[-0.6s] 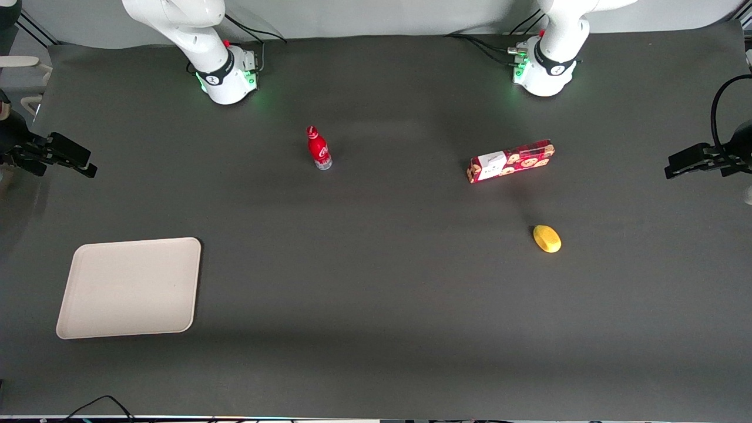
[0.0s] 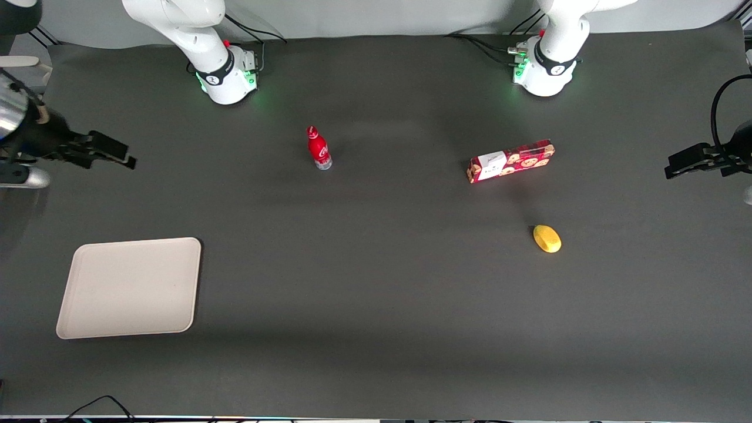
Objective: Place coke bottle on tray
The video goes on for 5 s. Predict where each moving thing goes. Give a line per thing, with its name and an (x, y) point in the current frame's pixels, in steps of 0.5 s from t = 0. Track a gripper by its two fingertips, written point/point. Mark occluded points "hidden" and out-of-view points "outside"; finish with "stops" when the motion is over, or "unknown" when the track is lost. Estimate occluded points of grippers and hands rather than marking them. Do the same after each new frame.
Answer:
red coke bottle: (320, 148) (320, 148) (320, 148) (320, 148) (320, 148) (320, 148) (320, 149) (308, 150) (243, 155) (131, 167) (37, 206)
gripper: (96, 164)/(136, 164) (221, 141)/(261, 142) (272, 139)/(306, 142) (295, 131)/(327, 133) (297, 132)/(328, 134) (301, 133)/(326, 134) (310, 135)/(320, 136) (306, 133)/(317, 134) (236, 132)/(249, 134) (104, 141)/(120, 142) outside

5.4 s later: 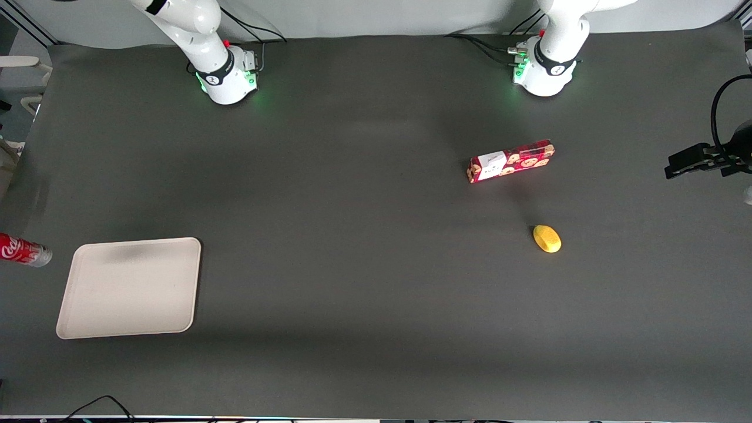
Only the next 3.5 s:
red coke bottle: (9, 248) (37, 278) (49, 284) (54, 283) stops
gripper: outside (6, 272)/(19, 269) (21, 277)/(33, 274) (25, 277)/(37, 274) (9, 281)/(43, 272) outside/(23, 279) outside/(40, 232) (42, 163)/(85, 165)

